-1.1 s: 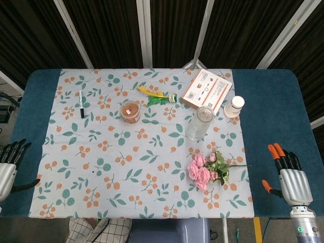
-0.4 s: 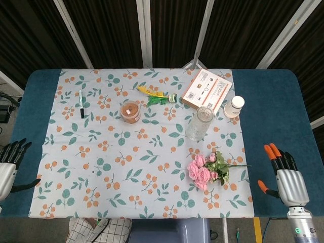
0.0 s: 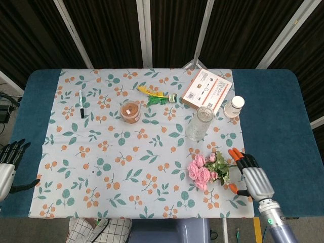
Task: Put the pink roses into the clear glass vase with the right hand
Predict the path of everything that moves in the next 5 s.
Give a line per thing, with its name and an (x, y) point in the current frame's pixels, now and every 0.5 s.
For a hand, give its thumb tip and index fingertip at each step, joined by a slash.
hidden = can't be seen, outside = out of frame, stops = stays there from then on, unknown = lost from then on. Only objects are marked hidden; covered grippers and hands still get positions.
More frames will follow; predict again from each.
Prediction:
pink rose bouquet: (210, 170) (210, 170) (211, 170) (221, 148) (254, 94) (241, 74) (225, 77) (220, 94) (214, 98) (206, 104) (203, 109)
right robot hand: (230, 185)/(229, 150) (209, 183)/(205, 149) (209, 178)/(205, 161) (220, 154)/(219, 135) (257, 97)/(262, 85) (229, 71)/(239, 69) (213, 74)/(224, 72) (210, 91)/(220, 88) (204, 95)/(215, 92) (197, 107)/(216, 84) (207, 126)/(229, 92)

